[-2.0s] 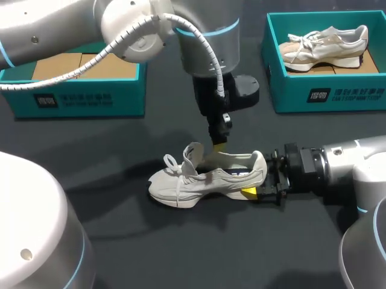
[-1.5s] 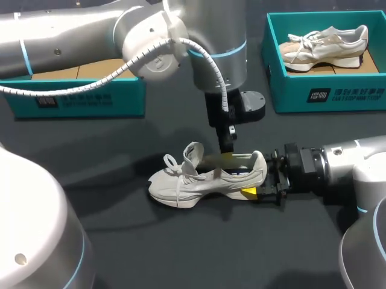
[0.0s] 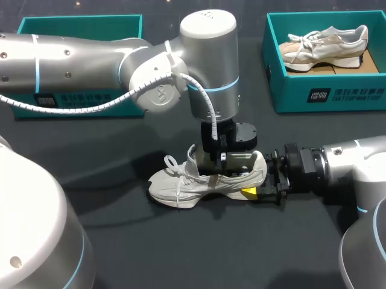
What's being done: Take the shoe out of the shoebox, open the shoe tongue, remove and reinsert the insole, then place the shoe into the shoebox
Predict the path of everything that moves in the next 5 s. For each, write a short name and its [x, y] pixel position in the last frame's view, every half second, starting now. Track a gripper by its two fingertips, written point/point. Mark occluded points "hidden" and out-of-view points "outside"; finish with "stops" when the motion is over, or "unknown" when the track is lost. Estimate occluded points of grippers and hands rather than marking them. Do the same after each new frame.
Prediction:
blue and black insole: [210, 181] [210, 181] [210, 180] [210, 178] [210, 175] [211, 172] [214, 169] [218, 166] [219, 166] [219, 166] [222, 161]
robot's left gripper: [222, 182]/[222, 182] [220, 178]/[220, 190] [221, 179]/[223, 190] [222, 179]/[222, 180] [220, 174]/[221, 175] [214, 165]/[214, 165] [217, 160]/[217, 161] [231, 159]/[232, 161] [237, 152]/[240, 168] [238, 156]/[240, 164] [243, 149]/[244, 151]

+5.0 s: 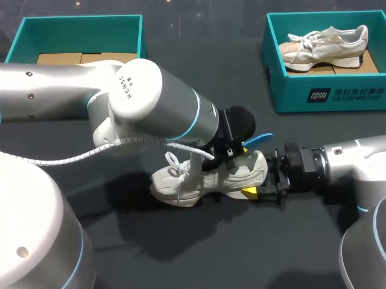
blue and black insole: [222, 161] [225, 163] [226, 161] [227, 159] [248, 144] [249, 139] [244, 128] [228, 125] [211, 122] [196, 131] [186, 137]
robot's left gripper: [243, 149]/[244, 151] [241, 148]/[245, 161] [240, 151]/[243, 161] [246, 150]/[247, 152] [267, 136]/[267, 138] [268, 131]/[268, 133] [260, 119]/[260, 120] [244, 109]/[245, 111] [220, 107]/[220, 108] [203, 115]/[204, 116] [193, 120]/[193, 122]

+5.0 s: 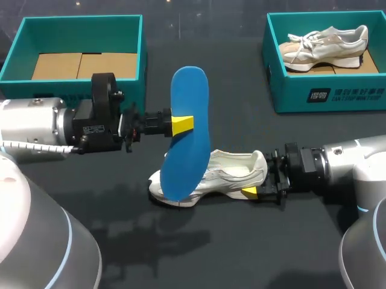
robot's right gripper: [242, 192]/[240, 168] [242, 192]/[240, 168] [247, 194]/[245, 168] [261, 187]/[258, 163] [264, 185]/[263, 159] [257, 181]/[256, 156] [253, 179]/[253, 152] [251, 181]/[250, 153] [247, 172]/[245, 144] [241, 168]/[239, 141] [240, 168]/[238, 141]

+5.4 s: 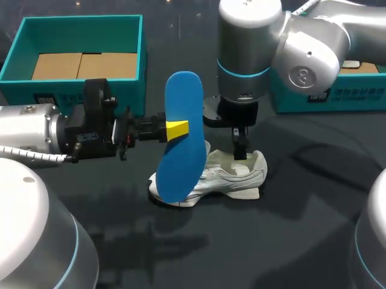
white sneaker: [208, 179] [208, 179] [208, 179] [208, 179] [208, 179] [209, 174] [211, 166] [210, 165] [210, 164] [212, 164] [215, 164]
robot's right gripper: [238, 162]/[235, 135] [226, 160]/[222, 135] [218, 168]/[215, 143] [216, 167]/[215, 155] [215, 165]/[215, 164] [219, 161]/[219, 160] [222, 156]/[222, 155] [216, 154]/[217, 153] [217, 159]/[219, 159] [218, 162]/[220, 162] [221, 162]/[222, 162]

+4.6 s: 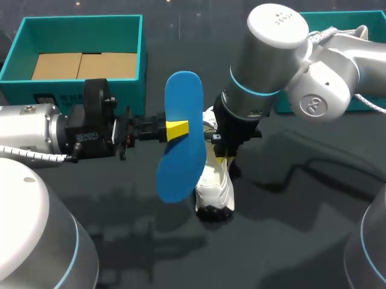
blue and black insole: [182, 140] [182, 140] [182, 140] [182, 137] [181, 134] [181, 128] [182, 111] [187, 112] [189, 111] [195, 102] [203, 100]
robot's left gripper: [187, 125]/[187, 126] [187, 125]/[187, 126] [187, 125]/[187, 126] [187, 125]/[187, 126] [187, 125]/[187, 126] [182, 115]/[183, 117] [184, 103]/[184, 106] [188, 115]/[189, 117] [192, 120]/[192, 122] [197, 120]/[197, 121] [209, 114]/[209, 115]
robot's right gripper: [219, 162]/[220, 161] [221, 162]/[222, 162] [213, 162]/[228, 162] [210, 160]/[239, 160] [208, 141]/[237, 145] [222, 131]/[248, 139] [228, 119]/[250, 129] [238, 93]/[252, 107] [243, 86]/[252, 106] [244, 84]/[250, 104] [228, 86]/[236, 102]

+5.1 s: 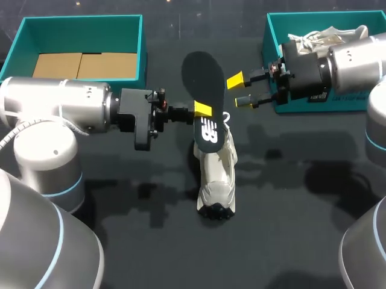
blue and black insole: [205, 100] [215, 102] [217, 102] [217, 100] [217, 99] [221, 103] [224, 106] [224, 108] [223, 111] stops
robot's left gripper: [211, 114]/[211, 115] [223, 115]/[222, 117] [227, 115]/[226, 116] [227, 116]/[226, 117] [228, 116]/[228, 117] [224, 109]/[221, 119] [196, 96]/[190, 117] [200, 83]/[185, 106] [207, 71]/[185, 93] [225, 54]/[193, 75] [244, 61]/[204, 73]
robot's right gripper: [226, 87]/[234, 102] [221, 89]/[225, 98] [220, 94]/[221, 98] [220, 98]/[220, 100] [217, 96]/[218, 100] [219, 98]/[220, 99] [224, 104]/[224, 105] [222, 106]/[222, 108] stops

